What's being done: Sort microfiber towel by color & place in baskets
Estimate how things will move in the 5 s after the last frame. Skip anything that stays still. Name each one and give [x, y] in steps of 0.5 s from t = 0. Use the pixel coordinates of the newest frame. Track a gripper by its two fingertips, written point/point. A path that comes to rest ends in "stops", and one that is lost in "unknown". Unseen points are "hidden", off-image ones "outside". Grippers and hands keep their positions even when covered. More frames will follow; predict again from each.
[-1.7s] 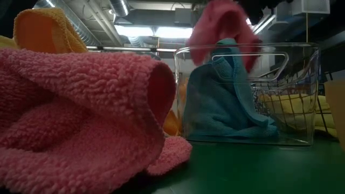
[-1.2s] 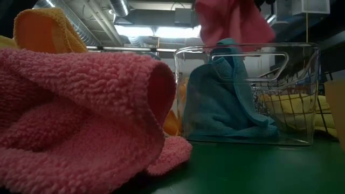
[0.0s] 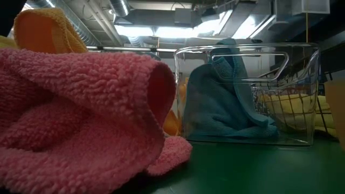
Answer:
fluffy pink towel: [82, 120] [82, 120] [82, 120] [82, 119] [85, 118] [109, 100] [188, 53] [261, 16] [264, 12] hidden hidden
orange towel: [75, 92] [75, 92] [75, 92] [76, 92] [79, 99] [80, 101] [79, 100] stops
robot's left gripper: outside outside outside outside [23, 76]/outside [63, 82]/[59, 82] outside outside outside outside outside

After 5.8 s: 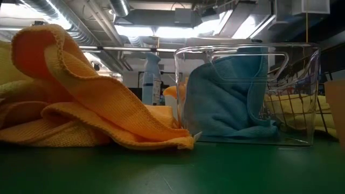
large yellow towel: [11, 70] [11, 71] [11, 73] [12, 82] [29, 61] [89, 35] [153, 39] [181, 43] [197, 38] [206, 35] [216, 33]
pale yellow towel: [13, 100] [13, 100] [13, 100] [13, 100] [13, 105] [14, 109] [15, 105] stops
orange towel: [77, 100] [77, 100] [77, 100] [77, 100] [77, 100] [85, 102] [94, 105] stops
robot's left gripper: outside [30, 8]/outside outside outside [74, 23]/[73, 23] outside outside outside outside stops
robot's right gripper: outside outside outside outside outside outside outside/[228, 3] outside outside outside outside

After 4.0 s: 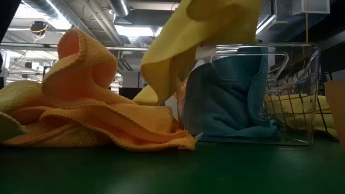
large yellow towel: [197, 38] [206, 35] [216, 33] [226, 33] [235, 39] [241, 44] [245, 47] [246, 41] [248, 47] [249, 39] [258, 35]

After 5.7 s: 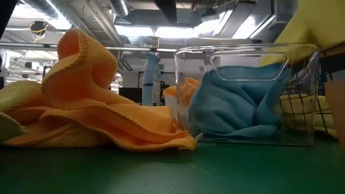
large yellow towel: [319, 35] [332, 54] [331, 61] [330, 68] [330, 75] [330, 75] [330, 75] [329, 75] [327, 73] stops
pale yellow towel: [15, 105] [15, 105] [15, 105] [15, 105] [15, 105] [15, 105] [15, 105] [14, 101] [15, 79] [51, 68] [129, 53]
robot's left gripper: [172, 23]/[169, 18] [167, 29]/[163, 24] [153, 21]/[146, 11] [119, 27]/[110, 18] [96, 56]/[91, 45] [59, 71]/[46, 61] [50, 91]/[30, 87] [32, 105]/[19, 104] [22, 63]/[22, 63] outside outside
robot's right gripper: outside outside outside outside [343, 69]/[341, 70] outside/[337, 80] outside/[337, 80] outside/[337, 80] outside/[344, 67] outside/[288, 7] outside

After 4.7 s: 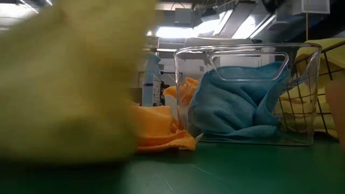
large yellow towel: [326, 71] [326, 71] [326, 71] [332, 62] [331, 63] [328, 67] [328, 68] [328, 69] [327, 75] [326, 80] [326, 84]
pale yellow towel: [73, 84] [167, 32] [160, 45] [153, 48] [154, 40] [200, 25] [268, 27] [307, 46] [323, 58] [325, 64] [327, 70]
wire basket: [305, 97] [305, 97] [305, 97] [309, 90] [308, 91] [305, 95] stops
robot's left gripper: outside outside outside outside outside outside outside outside outside [135, 58]/[136, 57] [112, 78]/[114, 77]
robot's right gripper: outside outside outside outside outside outside outside [319, 1]/[318, 1] [320, 68]/[320, 69] [332, 83]/[332, 84] [340, 78]/[338, 86]

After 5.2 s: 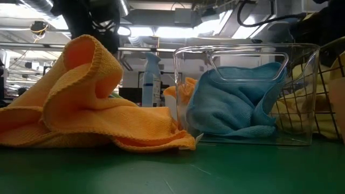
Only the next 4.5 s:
pale yellow towel: [328, 73] [329, 81] stops
green towel: [111, 107] [111, 107] [112, 106] [130, 89] [153, 62] [162, 45] [161, 39] [159, 36] [156, 32] [175, 29]
robot's left gripper: [106, 84]/[110, 84] [107, 96]/[112, 96] [113, 94]/[114, 94] [140, 56]/[140, 55] [162, 4]/[162, 4] outside outside outside outside outside
robot's right gripper: outside [325, 20]/[321, 38] outside outside outside outside outside outside outside outside

